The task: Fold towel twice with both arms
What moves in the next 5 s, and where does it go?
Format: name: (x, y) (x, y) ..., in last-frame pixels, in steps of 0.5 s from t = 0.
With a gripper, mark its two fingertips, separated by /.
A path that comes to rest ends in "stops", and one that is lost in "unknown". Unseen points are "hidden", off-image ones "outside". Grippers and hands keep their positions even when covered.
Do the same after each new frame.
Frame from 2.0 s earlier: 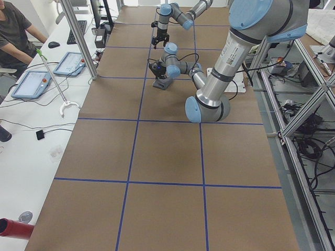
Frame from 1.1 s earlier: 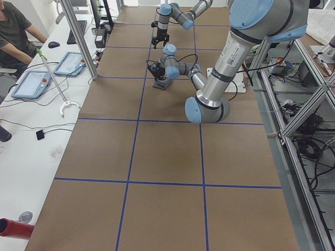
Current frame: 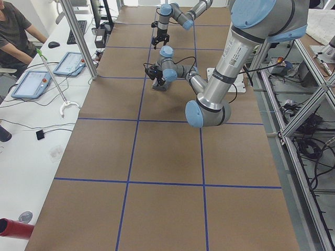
robot's left gripper: (157, 86)/(151, 79) (159, 84)/(152, 75) (160, 82)/(156, 76) (160, 82)/(160, 82) (163, 86)/(163, 86) (165, 88)/(165, 88) (168, 92)/(168, 92) (169, 91)/(169, 91) (166, 91)/(166, 91) (160, 91)/(160, 91) (152, 87)/(152, 87)

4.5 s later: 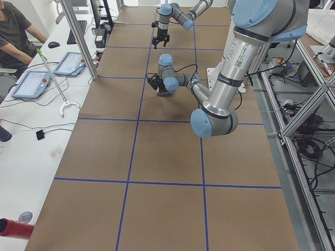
robot's left gripper: (160, 92)/(160, 92) (153, 88)/(153, 88) (147, 87)/(146, 86) (141, 103)/(138, 92) (136, 138)/(141, 124) (144, 157)/(149, 142) (148, 165)/(152, 147) (154, 165)/(156, 147) (160, 169)/(162, 151) (157, 167)/(160, 149) (160, 170)/(162, 151)
robot's right gripper: (156, 50)/(164, 48) (155, 49)/(164, 47) (152, 44)/(160, 41) (147, 32)/(154, 29) (149, 20)/(153, 16) (156, 10)/(157, 5) (160, 9)/(160, 4) (162, 9)/(162, 4) (165, 6)/(166, 2) (168, 2)/outside (169, 4)/(169, 0)

